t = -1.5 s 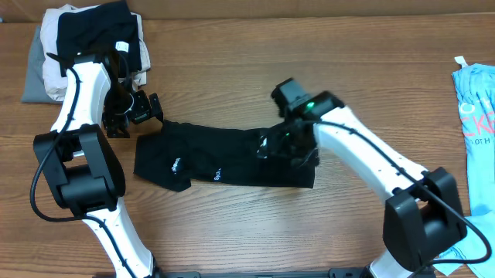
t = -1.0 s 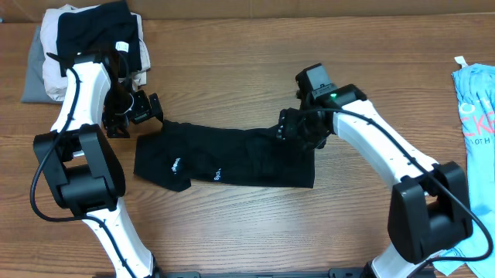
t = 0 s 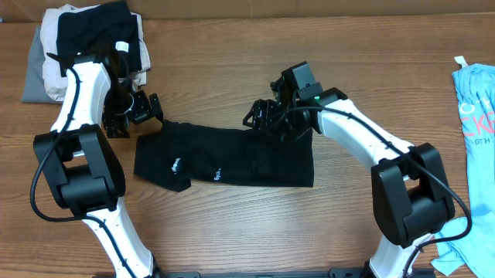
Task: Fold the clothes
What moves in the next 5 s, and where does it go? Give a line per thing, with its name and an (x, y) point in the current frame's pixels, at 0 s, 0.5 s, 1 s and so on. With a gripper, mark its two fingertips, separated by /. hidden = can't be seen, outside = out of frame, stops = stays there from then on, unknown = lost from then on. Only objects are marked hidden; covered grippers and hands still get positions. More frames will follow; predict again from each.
black shirt with white logo: (224, 155) (224, 155) (224, 155) (224, 155) (224, 155) (225, 155) (230, 154) (235, 153) (218, 150) (213, 150) (229, 152)
robot's left gripper: (131, 138)/(163, 122) (131, 137)/(163, 122) (131, 138)/(163, 122) (135, 138)/(166, 122) (127, 144)/(158, 127) (132, 168)/(159, 148) (159, 160)/(180, 138) (184, 147)/(185, 147) (155, 135)/(155, 135) (170, 119)/(171, 119) (231, 127)/(231, 127)
robot's right gripper: (246, 123)/(267, 131) (261, 140)/(277, 145) (246, 169)/(259, 173) (271, 177)/(285, 182) (352, 130)/(384, 153) (356, 129)/(389, 150) stops

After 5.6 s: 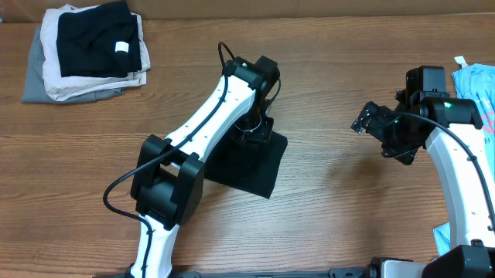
black shirt with white logo: (241, 159) (244, 161) (240, 158) (239, 157) (252, 168) (253, 170) (254, 169) (258, 170) (259, 169) stops
robot's left gripper: (250, 149)/(254, 150) (255, 158)/(274, 161) (232, 115)/(249, 119) (242, 137)/(242, 137) (261, 163)/(261, 163) (240, 157)/(243, 158) (232, 178)/(234, 178) (262, 183)/(267, 184) (275, 160)/(280, 161) (191, 110)/(221, 106) (210, 145)/(231, 139)

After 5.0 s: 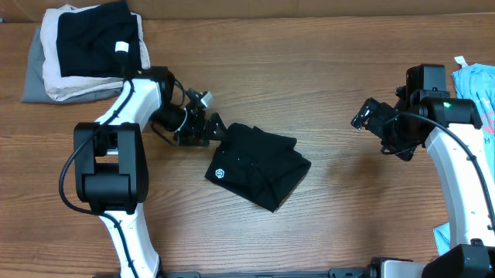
black shirt with white logo: (258, 165) (251, 145) (245, 124) (227, 93) (158, 40) (126, 36) (118, 38) (110, 39) (102, 40) stops
robot's left gripper: (210, 145)/(231, 139) (239, 156)/(259, 154) (250, 151)/(251, 151) (203, 80)/(204, 80) (135, 31)/(137, 31) (100, 20)/(102, 20) (74, 39)/(78, 37) outside/(37, 19) (52, 12)/(67, 5) (78, 34)/(93, 26) outside
robot's right gripper: (353, 123)/(385, 145) (353, 125)/(385, 146) (352, 126)/(385, 147) (352, 128)/(385, 149) (352, 131)/(385, 152) (352, 132)/(385, 154) (352, 137)/(385, 159) (352, 136)/(385, 158) (352, 135)/(385, 158) (352, 135)/(385, 158) (354, 127)/(383, 149)

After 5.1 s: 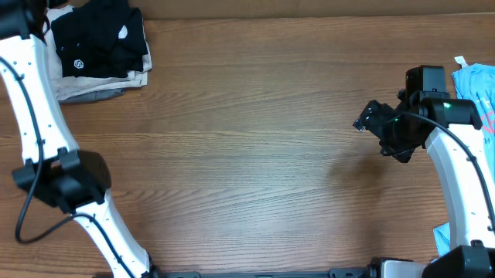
robot's left gripper: outside (63, 10)/outside (66, 11)/outside (66, 11)/outside (66, 11)/outside (66, 11)/outside (66, 11)/outside (66, 11)/outside (66, 11)/outside (102, 59)/(142, 50) (117, 117)/(164, 122)
robot's right gripper: (355, 125)/(383, 147) (385, 148)/(421, 169) (395, 179)/(438, 204) (400, 167)/(442, 192) (384, 146)/(425, 156) (364, 152)/(401, 154) (358, 156)/(394, 158) stops

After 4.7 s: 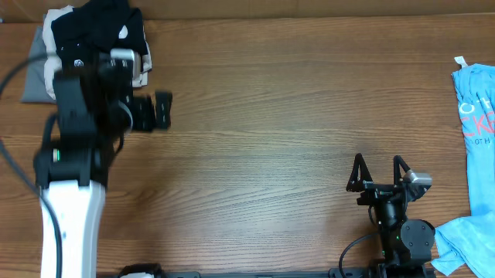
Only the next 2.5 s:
robot's left gripper: (124, 95)/(167, 97) (119, 131)/(167, 137) (123, 153)/(168, 156) (122, 164)/(165, 164) stops

